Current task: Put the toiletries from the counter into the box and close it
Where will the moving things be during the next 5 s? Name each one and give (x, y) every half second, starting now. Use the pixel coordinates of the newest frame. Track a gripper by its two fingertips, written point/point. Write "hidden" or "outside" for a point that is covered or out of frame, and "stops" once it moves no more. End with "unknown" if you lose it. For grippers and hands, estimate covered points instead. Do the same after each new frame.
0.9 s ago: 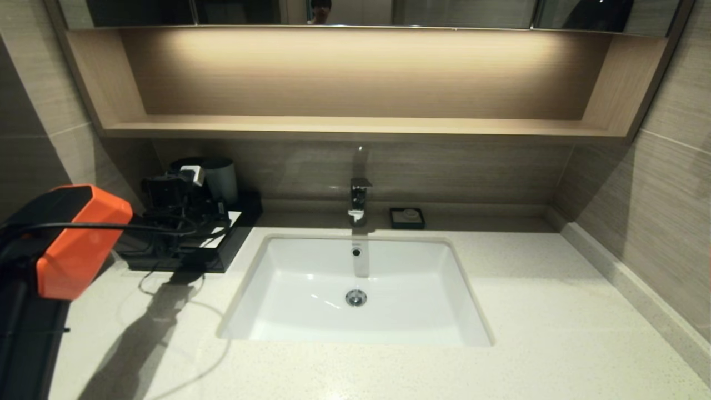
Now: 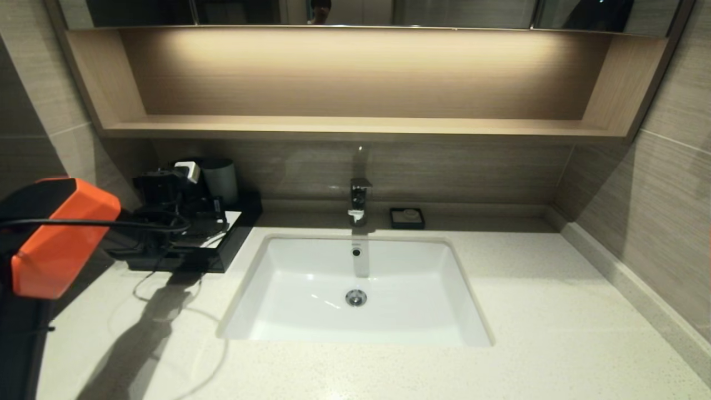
robot's left gripper: (216, 198)/(217, 198) (208, 199)/(209, 199) (202, 205)/(203, 205) (195, 217)/(197, 217) (178, 242)/(179, 242) (152, 269)/(153, 269) (95, 301)/(97, 301) (39, 328)/(41, 328) (7, 352)/(9, 353) (6, 399)/(8, 399) outside

